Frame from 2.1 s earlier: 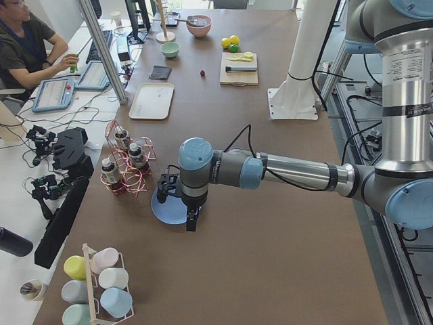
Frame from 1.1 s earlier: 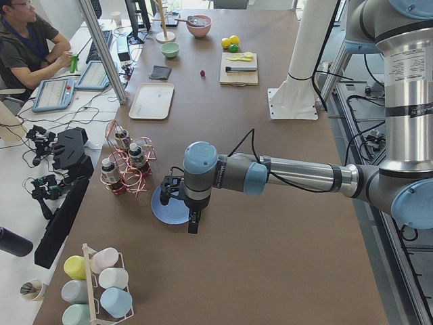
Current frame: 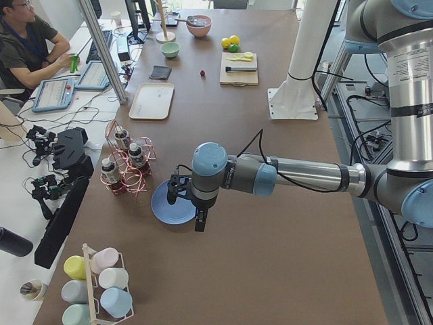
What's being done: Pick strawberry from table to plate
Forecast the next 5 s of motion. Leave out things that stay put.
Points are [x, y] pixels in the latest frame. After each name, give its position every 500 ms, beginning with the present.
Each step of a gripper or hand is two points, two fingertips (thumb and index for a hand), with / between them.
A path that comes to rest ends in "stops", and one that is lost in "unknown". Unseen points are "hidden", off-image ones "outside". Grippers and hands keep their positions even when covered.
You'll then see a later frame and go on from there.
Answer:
hand on the left: [66, 56]/[70, 60] [66, 56]/[70, 60] [66, 56]/[70, 60] [66, 56]/[70, 60] [66, 56]/[70, 60] [66, 56]/[70, 60] [66, 56]/[70, 60] [66, 56]/[70, 60] [66, 56]/[70, 60] [60, 50]/[64, 52] [45, 35]/[48, 34]
hand on the right: [73, 54]/[78, 58] [74, 54]/[80, 58] [74, 54]/[80, 58] [73, 54]/[79, 57] [73, 53]/[78, 57] [73, 53]/[78, 56] [73, 53]/[78, 56] [73, 53]/[78, 57] [72, 52]/[78, 56] [68, 52]/[71, 56] [59, 57]/[60, 61]
robot's left gripper: [199, 227]/[202, 203] [203, 224]/[206, 200] [203, 227]/[206, 203] [203, 227]/[206, 203] [191, 227]/[194, 204] [177, 233]/[181, 212] [177, 235]/[181, 215] [172, 234]/[176, 215] [170, 230]/[173, 213] [172, 231]/[174, 215] [173, 229]/[174, 217]

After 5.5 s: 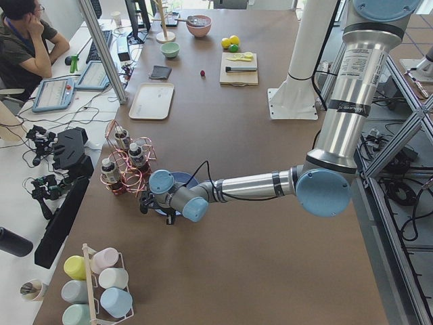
blue plate: [175, 194] [187, 163] [198, 132] [210, 102] [214, 100] stops
hand on the left: [29, 20]/[31, 14] [30, 20]/[32, 15] [31, 21]/[33, 16] [32, 22]/[34, 16] [32, 21]/[34, 16] [33, 21]/[36, 16] [36, 29]/[37, 26] [40, 47]/[39, 47] [45, 64]/[41, 68] stops
hand on the right: [50, 61]/[47, 66] [50, 61]/[47, 66] [50, 61]/[47, 66] [50, 61]/[47, 66] [50, 61]/[47, 66] [50, 61]/[47, 66] [55, 60]/[53, 65] [65, 57]/[66, 62] [75, 55]/[79, 60] stops
robot's left gripper: [173, 217]/[174, 215] [173, 176]/[173, 175] [195, 137]/[195, 137] [214, 116]/[214, 115] [218, 114]/[218, 113] [219, 116]/[217, 108] [207, 121]/[204, 107] [194, 152]/[195, 136] [191, 183]/[195, 166] [192, 190]/[197, 172] [192, 190]/[197, 172]
robot's right gripper: [221, 5]/[219, 1] [221, 5]/[219, 1] [220, 7]/[218, 3] [217, 9]/[215, 5] [216, 9]/[214, 6] [213, 11]/[212, 8] [206, 20]/[206, 17] [203, 45]/[204, 40] [201, 69]/[202, 63] [202, 77]/[202, 70] [202, 77]/[202, 72]

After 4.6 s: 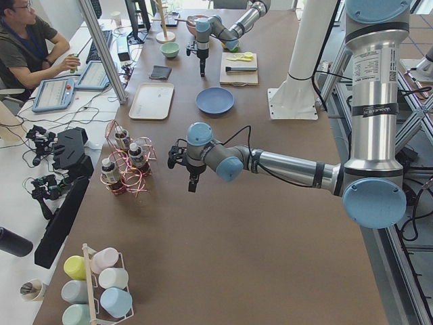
red strawberry: [202, 73] [202, 73] [205, 76] [209, 78] [211, 85] [213, 92] [214, 100] stops
robot's left gripper: [192, 190]/[197, 172] [192, 191]/[197, 172] [192, 191]/[196, 173] [192, 191]/[196, 173] [192, 191]/[197, 173] [192, 191]/[197, 173] [192, 191]/[197, 173] [192, 191]/[197, 173] [192, 191]/[197, 173] [189, 192]/[193, 173] [181, 202]/[186, 181]
robot's right gripper: [202, 77]/[203, 70] [202, 76]/[202, 73] [199, 72]/[200, 70] [207, 79]/[207, 77] [218, 97]/[219, 95] [217, 100]/[217, 98] [214, 102]/[214, 99] [213, 102]/[213, 98] [207, 95]/[208, 88] [195, 61]/[196, 55] [198, 26]/[197, 21]

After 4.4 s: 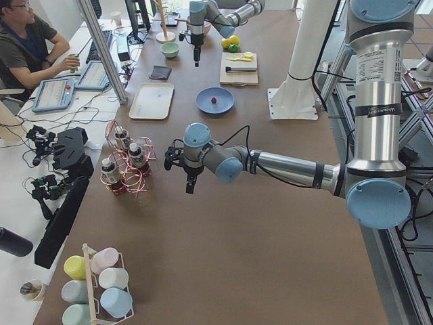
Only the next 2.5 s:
robot's left gripper: [190, 191]/[194, 173] [182, 202]/[187, 181] [180, 203]/[185, 180] [180, 209]/[185, 185] [186, 231]/[191, 207] [186, 232]/[191, 208]
robot's right gripper: [196, 66]/[198, 60] [197, 30]/[196, 25] [205, 8]/[203, 3] [206, 3]/outside stops

